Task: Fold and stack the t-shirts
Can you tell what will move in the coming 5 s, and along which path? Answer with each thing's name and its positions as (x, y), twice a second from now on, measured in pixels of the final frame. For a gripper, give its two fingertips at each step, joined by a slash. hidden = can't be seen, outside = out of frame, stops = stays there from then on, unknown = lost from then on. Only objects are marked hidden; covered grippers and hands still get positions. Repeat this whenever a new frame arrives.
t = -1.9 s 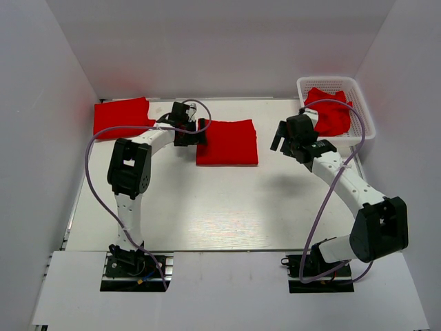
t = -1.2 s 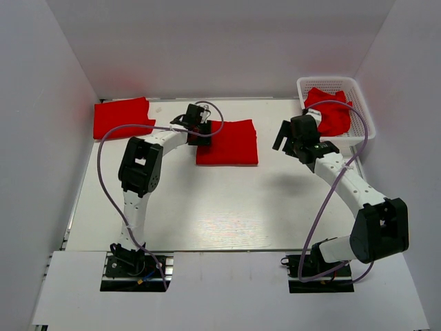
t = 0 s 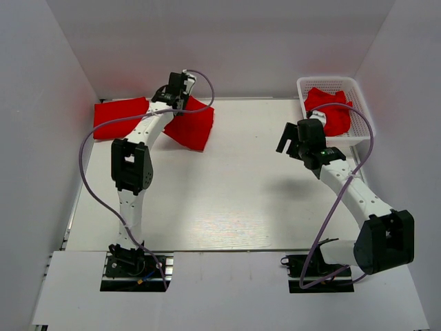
folded red t-shirt: (189, 123) (166, 115) (139, 104) (126, 96) (114, 94) (124, 87) (134, 84) (134, 94) (131, 101) (125, 106) (120, 111)
robot's left gripper: (173, 109)/(173, 110) (152, 97)/(153, 98) (132, 86)/(133, 87) (118, 83)/(119, 83) (104, 84)/(104, 84) (109, 81)/(110, 81) (120, 78)/(121, 78) (122, 90)/(123, 90) (112, 96)/(112, 96) (100, 105)/(100, 105) (91, 112)/(110, 110)
robot's right gripper: (281, 145)/(302, 151) (271, 143)/(291, 149) (267, 136)/(287, 142) (269, 136)/(289, 142) (269, 131)/(289, 136) (268, 129)/(289, 134) (268, 134)/(288, 139) (267, 136)/(288, 141) (268, 132)/(288, 138) (264, 134)/(284, 139) (261, 134)/(280, 139)

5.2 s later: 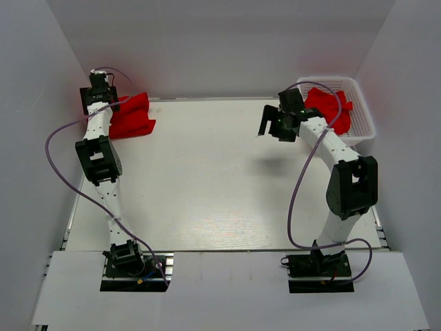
robot's left gripper: (88, 111)/(108, 109) (99, 110)/(120, 108) (127, 102)/(141, 103) (134, 105)/(137, 105) (135, 106)/(138, 106) (123, 96)/(139, 91) (123, 99)/(142, 95) (135, 114)/(151, 115) (140, 118)/(148, 119) (142, 119)/(142, 119) (145, 113)/(145, 113)
robot's right gripper: (260, 134)/(279, 139) (257, 136)/(276, 140) (255, 137)/(274, 140) (257, 137)/(277, 140) (255, 132)/(274, 135) (253, 134)/(272, 136) (252, 141)/(271, 144) (253, 145)/(271, 148) stops

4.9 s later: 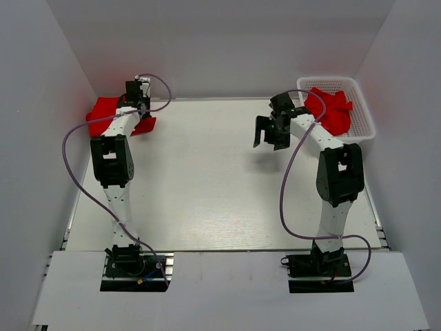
folded red t-shirt: (118, 112) (124, 116) (127, 117) stops
robot's left gripper: (145, 115)/(145, 115) (149, 129)/(149, 129) (146, 125)/(162, 126) (143, 96)/(159, 97) (148, 106)/(161, 109) (148, 109)/(158, 111) (150, 100)/(150, 100) (150, 95)/(150, 95) (150, 107)/(159, 106) (146, 103)/(164, 100) (137, 100)/(157, 97)

